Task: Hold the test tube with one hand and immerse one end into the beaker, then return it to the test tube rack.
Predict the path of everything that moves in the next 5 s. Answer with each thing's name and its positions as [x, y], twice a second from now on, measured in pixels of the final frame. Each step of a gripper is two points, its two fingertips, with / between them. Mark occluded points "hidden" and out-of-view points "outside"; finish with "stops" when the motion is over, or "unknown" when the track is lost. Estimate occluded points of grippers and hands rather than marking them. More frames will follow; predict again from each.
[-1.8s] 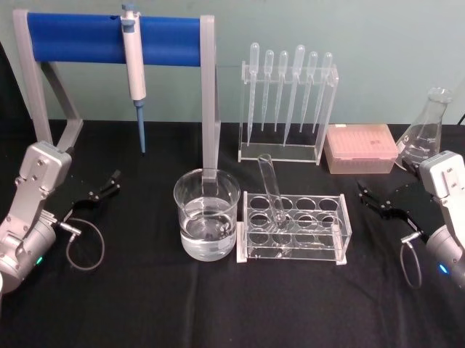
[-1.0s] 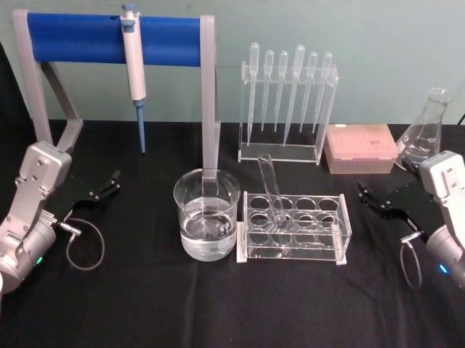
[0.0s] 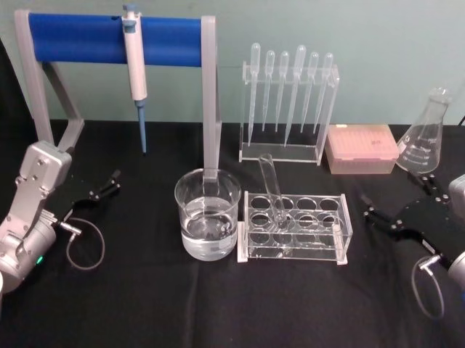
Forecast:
glass test tube: [275, 204] [275, 204] [275, 204] [275, 204] [280, 190] [291, 162] [296, 144] stops
robot's right gripper: [367, 201]/[411, 175] [290, 214]/[325, 181] [249, 206]/[280, 170] [253, 202]/[272, 179] [264, 192]/[272, 184] [285, 134]/[295, 127] stops

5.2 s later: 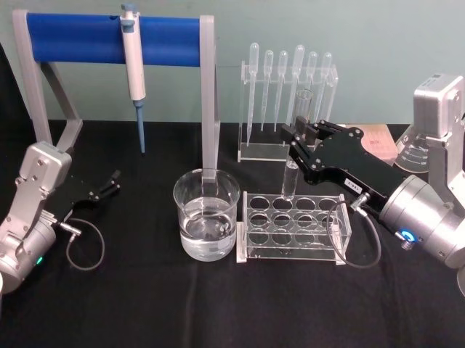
glass test tube: [296, 145] [296, 145] [296, 145] [296, 145] [296, 145] [296, 142] [237, 131] [207, 167] [211, 194] stops
robot's right gripper: [285, 134]/[295, 127] [285, 134]/[295, 127] [285, 134]/[295, 127] [285, 134]/[295, 127] [285, 134]/[295, 127] [285, 134]/[295, 127] [235, 114]/[244, 107] [194, 155]/[202, 147] [201, 185]/[209, 178] stops

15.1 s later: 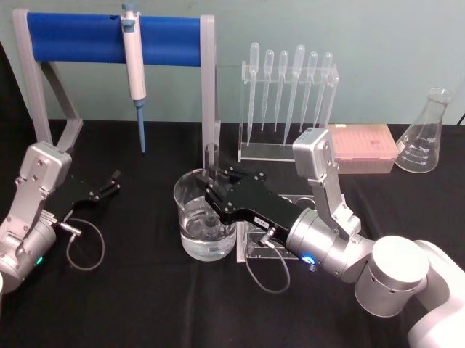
glass test tube: [211, 192] [211, 192] [211, 192] [211, 192] [219, 159] [241, 120] [286, 148] [285, 175] [280, 190] [278, 197] [278, 200]
robot's right gripper: [201, 183]/[209, 175] [201, 183]/[209, 175] [201, 183]/[209, 175] [201, 183]/[209, 175] [203, 166]/[211, 159] [230, 96]/[240, 88] [277, 139]/[286, 132] [275, 164]/[283, 158] [269, 181]/[277, 174] [261, 193]/[280, 177] [322, 210]/[359, 185]

